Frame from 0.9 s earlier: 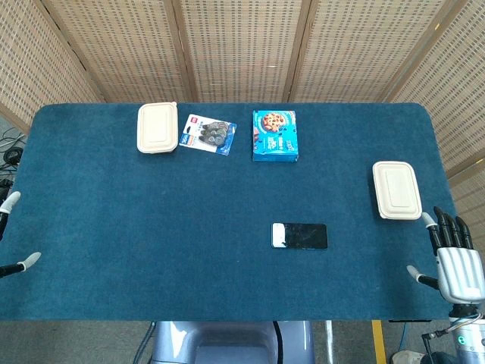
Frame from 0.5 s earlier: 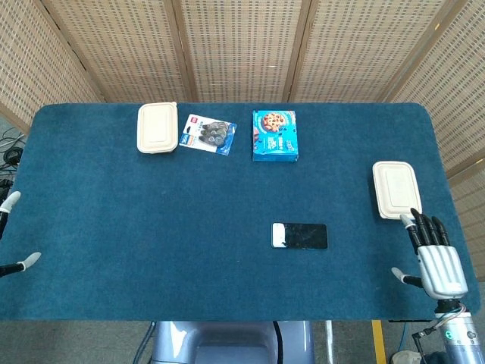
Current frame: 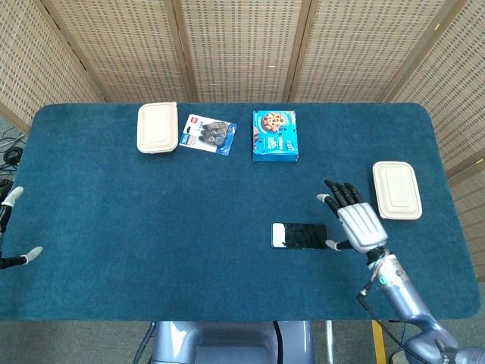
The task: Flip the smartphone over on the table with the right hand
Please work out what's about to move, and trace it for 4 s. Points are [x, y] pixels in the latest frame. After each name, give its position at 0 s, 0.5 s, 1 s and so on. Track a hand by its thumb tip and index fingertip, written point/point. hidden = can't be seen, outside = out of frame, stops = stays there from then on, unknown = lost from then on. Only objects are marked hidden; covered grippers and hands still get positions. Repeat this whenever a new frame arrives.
smartphone with light blue back: [299, 236] [299, 236] [299, 236] [299, 236] [299, 236] [298, 235] [292, 231] [278, 226] [279, 217]
right robot hand: [327, 242]/[319, 196] [274, 249]/[261, 211] [273, 251]/[262, 215] [281, 249]/[272, 215] [283, 250]/[274, 218] [284, 249]/[276, 219] [277, 246]/[271, 215] [268, 243]/[260, 209] [294, 226]/[288, 204]

